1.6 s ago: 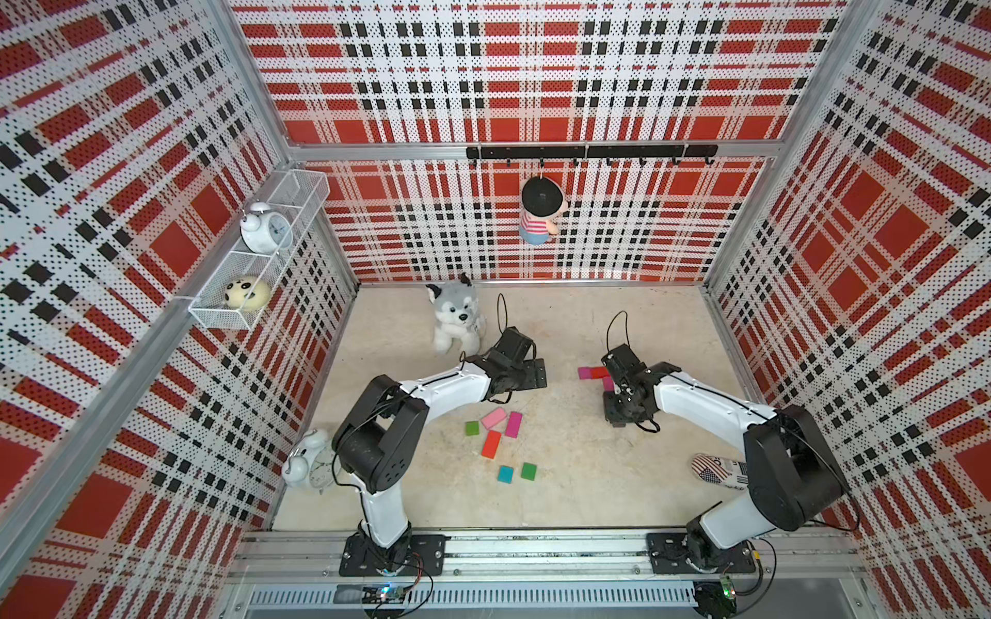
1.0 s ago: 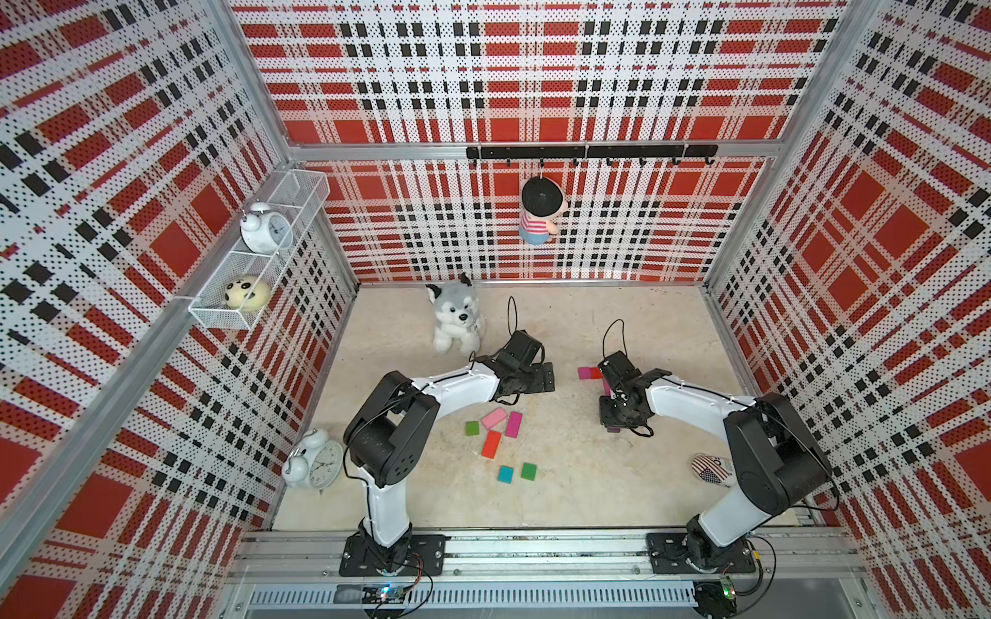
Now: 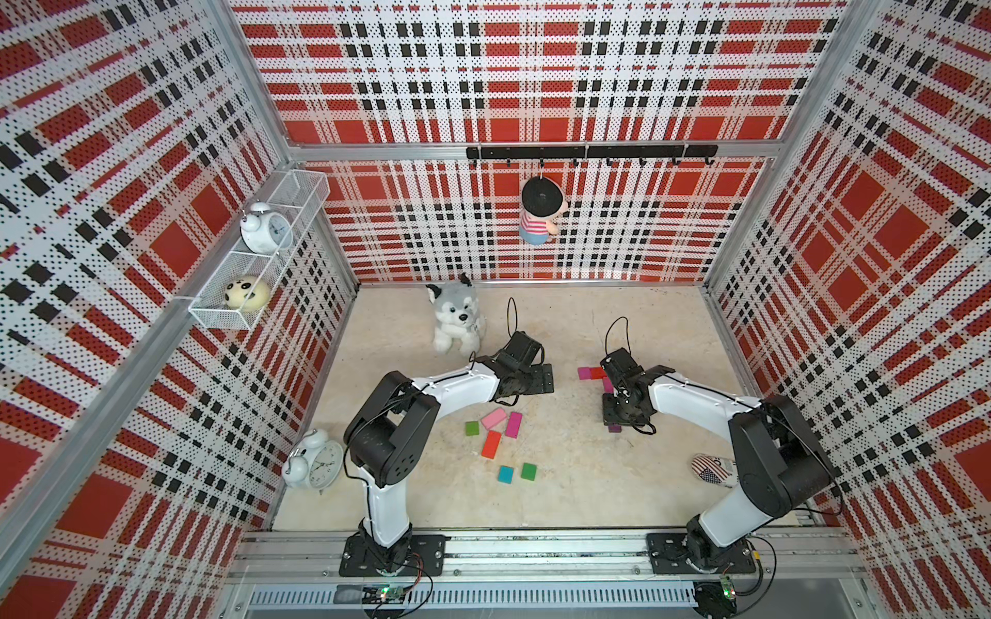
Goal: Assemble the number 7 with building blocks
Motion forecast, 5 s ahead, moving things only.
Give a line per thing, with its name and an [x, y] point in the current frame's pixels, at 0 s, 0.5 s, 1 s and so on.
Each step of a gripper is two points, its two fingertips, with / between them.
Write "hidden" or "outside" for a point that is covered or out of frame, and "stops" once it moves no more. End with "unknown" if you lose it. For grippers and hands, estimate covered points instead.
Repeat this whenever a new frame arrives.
robot's left gripper: [520, 384]/[552, 381] [519, 384]/[551, 380] [516, 384]/[548, 380] [518, 382]/[550, 378] [518, 382]/[550, 378] [518, 382]/[550, 378] [518, 382]/[550, 378] [518, 382]/[550, 378] [512, 384]/[545, 380] [465, 399]/[499, 392] [458, 428]/[490, 420]
robot's right gripper: [608, 418]/[625, 419] [607, 416]/[621, 417] [608, 416]/[620, 416] [609, 408]/[620, 408] [610, 410]/[622, 410] [610, 408]/[621, 408] [610, 407]/[622, 407] [609, 406]/[621, 405] [602, 401]/[625, 401] [587, 386]/[612, 384] [546, 416]/[565, 400]

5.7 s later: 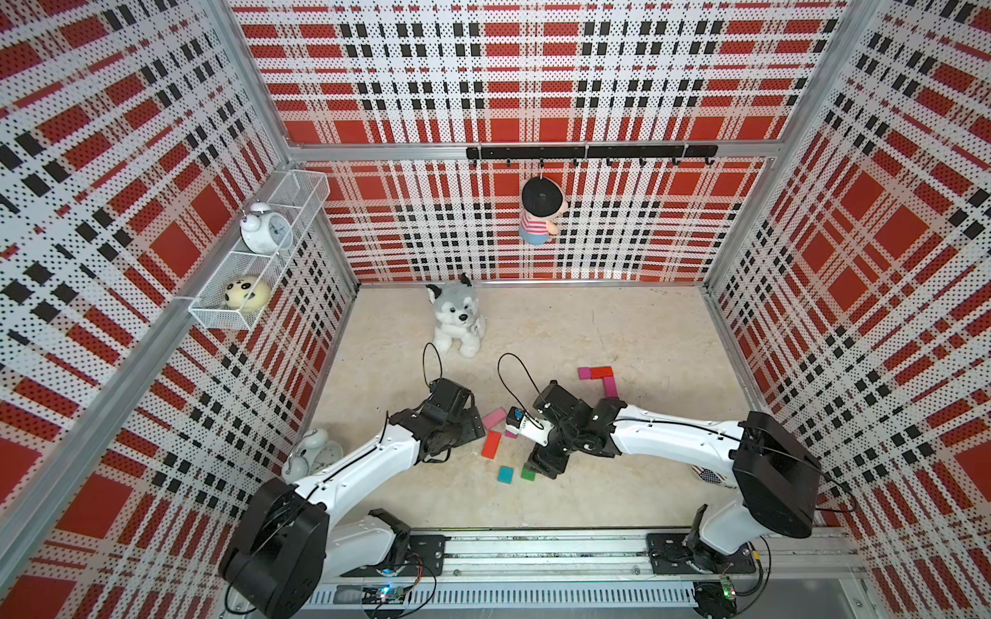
robot's left gripper: [448, 437]/[479, 425] [442, 443]/[474, 428] [440, 444]/[471, 429] [442, 441]/[473, 427] [494, 443]/[529, 443] [497, 457]/[531, 458] [500, 466]/[529, 468] [496, 473]/[523, 475] [499, 476]/[516, 477] [514, 434]/[527, 434] [519, 354]/[530, 354]
robot's right gripper: [528, 469]/[538, 444] [531, 483]/[538, 459] [531, 480]/[535, 463] [535, 457]/[540, 447] [594, 421]/[605, 419] [604, 434]/[615, 435] stops

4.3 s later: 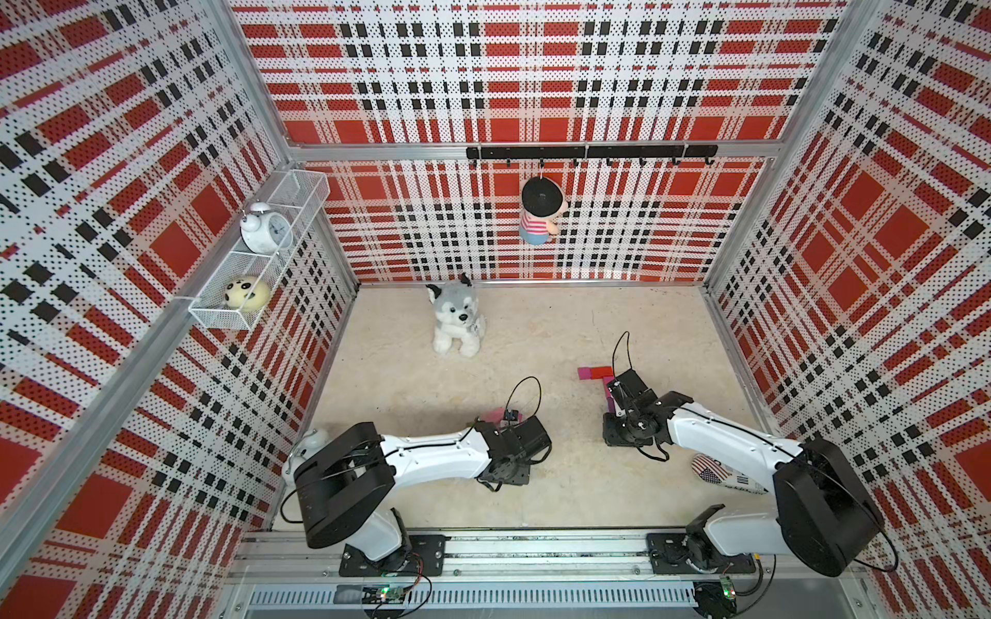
robot's left gripper: [504, 470]/[517, 471] [516, 366]/[528, 365] [522, 364]/[533, 364] [518, 375]/[529, 376] [517, 376]/[529, 376] [508, 377]/[533, 377] [497, 375]/[532, 372] [502, 372]/[537, 368] stops

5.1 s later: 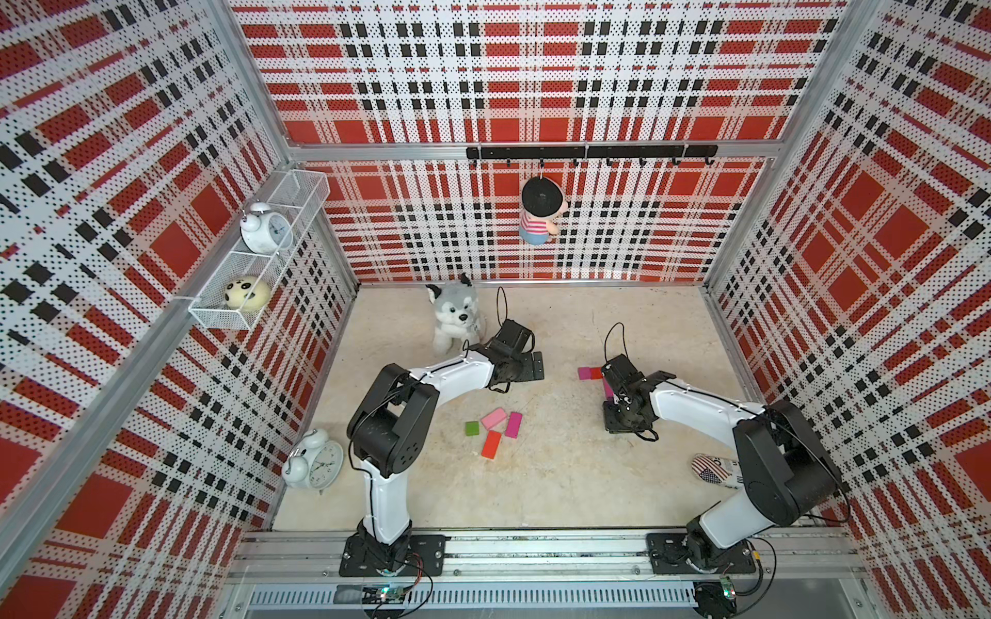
robot's left gripper: [506, 372]/[540, 368] [507, 371]/[540, 367] [507, 371]/[540, 367] [480, 377]/[513, 370] [461, 377]/[495, 368] stops
robot's right gripper: [612, 426]/[624, 426] [612, 425]/[626, 425] [606, 422]/[628, 422] [585, 380]/[609, 379] [532, 364]/[553, 363] [518, 371]/[533, 372] [516, 374]/[531, 376] [514, 373]/[529, 374] [510, 375]/[525, 376] stops

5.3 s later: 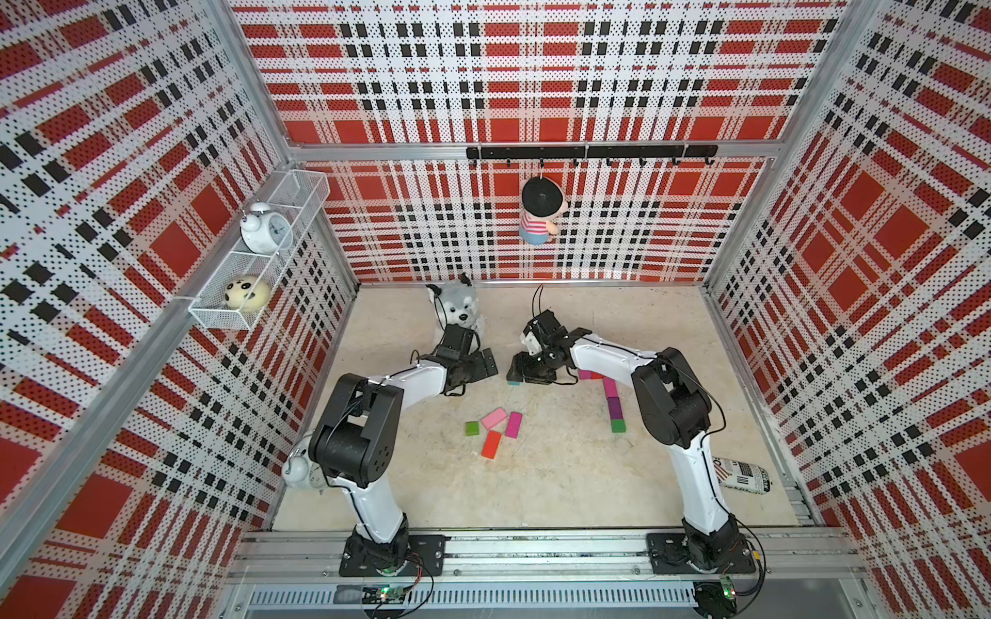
magenta rectangular block: [513, 424] [513, 424] [513, 424] [514, 426] hidden hidden hidden hidden [537, 378] stops
robot's left gripper: [463, 375]/[494, 364] [451, 380]/[484, 368] [443, 378]/[475, 366] [445, 375]/[476, 363] [445, 370]/[477, 358] [463, 347]/[491, 337] [467, 353]/[495, 345] [473, 361]/[501, 353] stops
robot's right gripper: [507, 378]/[524, 380] [508, 401]/[528, 399] [505, 426]/[525, 425] [506, 424]/[524, 421] [519, 428]/[528, 424] [544, 378]/[552, 373] [537, 378]/[544, 371] [535, 385]/[540, 377] [537, 391]/[551, 372] [534, 380]/[544, 361] [537, 388]/[542, 375]

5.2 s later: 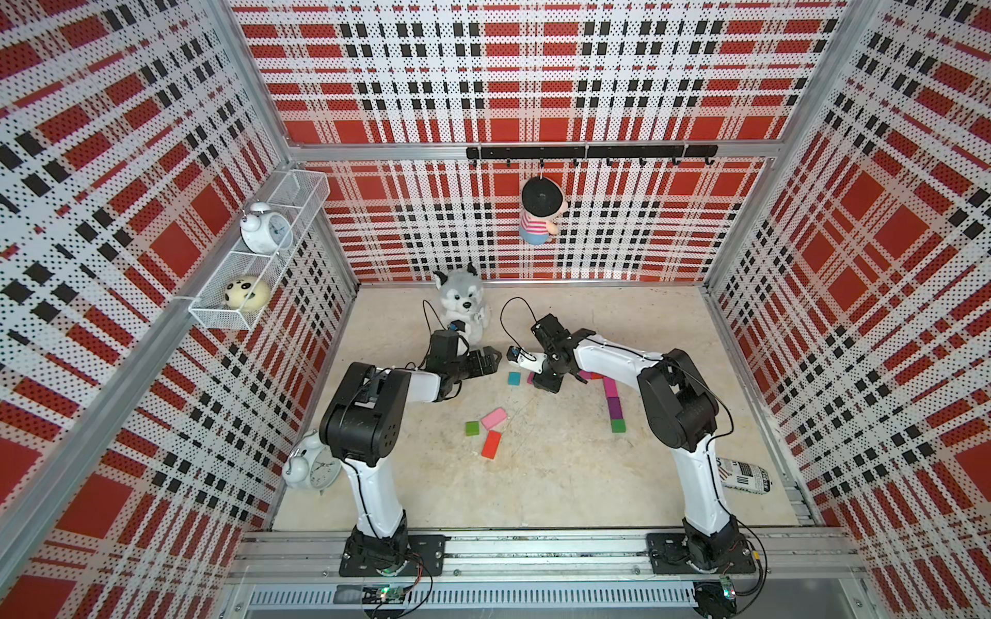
robot's left gripper: [473, 362]/[499, 356] [470, 363]/[497, 356] [474, 364]/[501, 357] [491, 367]/[509, 364] [493, 369]/[509, 367] [499, 372]/[513, 370] [501, 375]/[513, 373] [505, 377]/[517, 376] stops
robot's right gripper: [537, 387]/[540, 376] [535, 385]/[538, 374] [539, 392]/[550, 368] [548, 370]/[557, 370] [543, 377]/[552, 379] [543, 377]/[553, 380] [540, 377]/[550, 379] [537, 376]/[547, 378] stops

